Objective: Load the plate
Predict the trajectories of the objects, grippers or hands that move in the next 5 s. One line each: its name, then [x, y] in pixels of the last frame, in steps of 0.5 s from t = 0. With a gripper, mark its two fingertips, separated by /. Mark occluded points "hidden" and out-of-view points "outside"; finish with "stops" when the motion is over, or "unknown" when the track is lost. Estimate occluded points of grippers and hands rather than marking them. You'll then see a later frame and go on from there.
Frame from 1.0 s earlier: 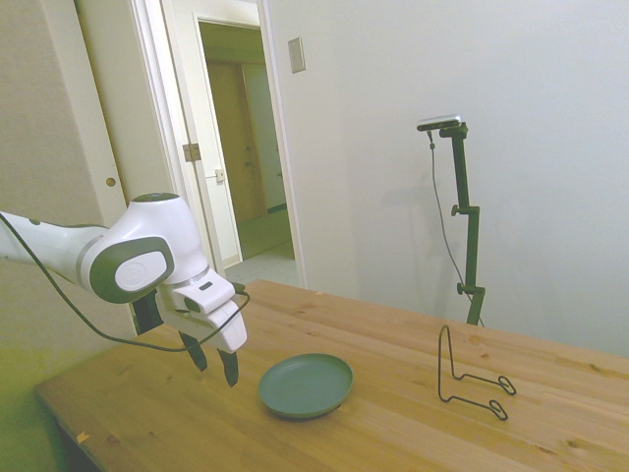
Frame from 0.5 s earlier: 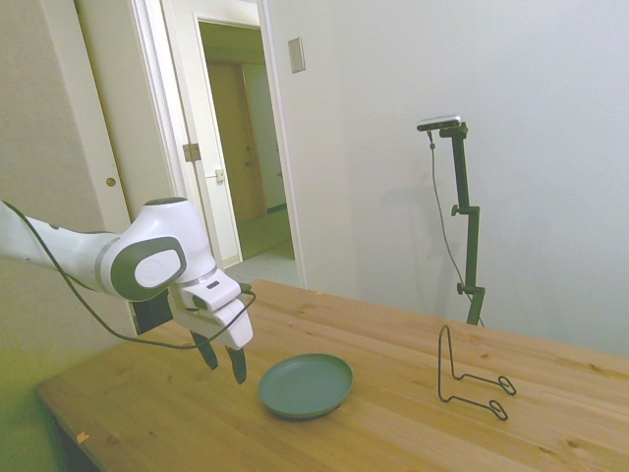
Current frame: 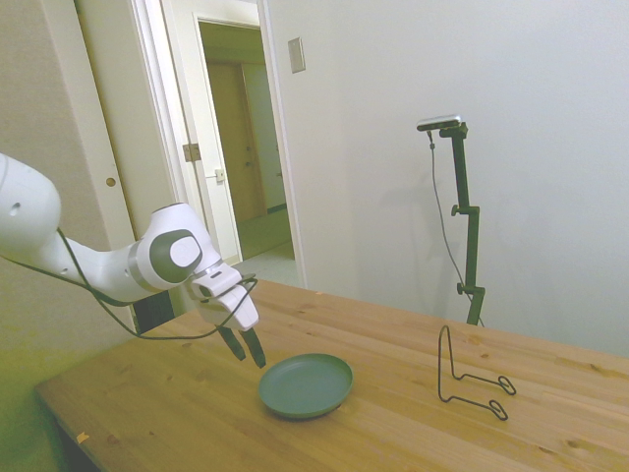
green plate: [306, 385] [306, 385] [306, 385] [307, 386] [310, 388] [309, 397] [304, 385] [301, 368] [320, 360] [361, 343] [401, 327]
gripper: [261, 360]/[243, 353] [280, 363]/[263, 359] [284, 367]/[268, 365] [283, 371]/[268, 370] [282, 376]/[273, 375] [283, 377]/[281, 377] [276, 361]/[276, 361] [264, 322]/[264, 322] [288, 319]/[288, 319] [313, 294]/[313, 294] [371, 287]/[371, 287]

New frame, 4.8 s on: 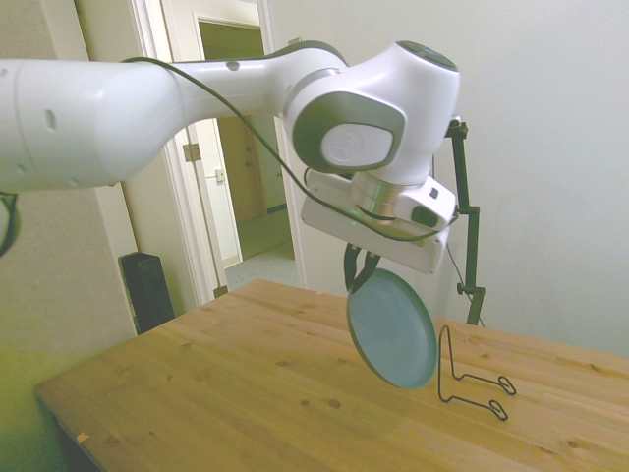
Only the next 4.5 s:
green plate: [392, 328] [414, 325] [435, 323] [434, 327] [440, 327] [461, 326] [465, 332] [460, 338] [457, 344] [456, 348]
gripper: [351, 286]/[351, 286] [386, 271]/[386, 271] [403, 278]/[403, 278] [402, 282]/[402, 282] [409, 284]/[409, 284] [424, 287]/[424, 287] [431, 297]/[431, 297] [427, 303]/[427, 303] [425, 309]/[425, 309] [424, 310]/[424, 310]

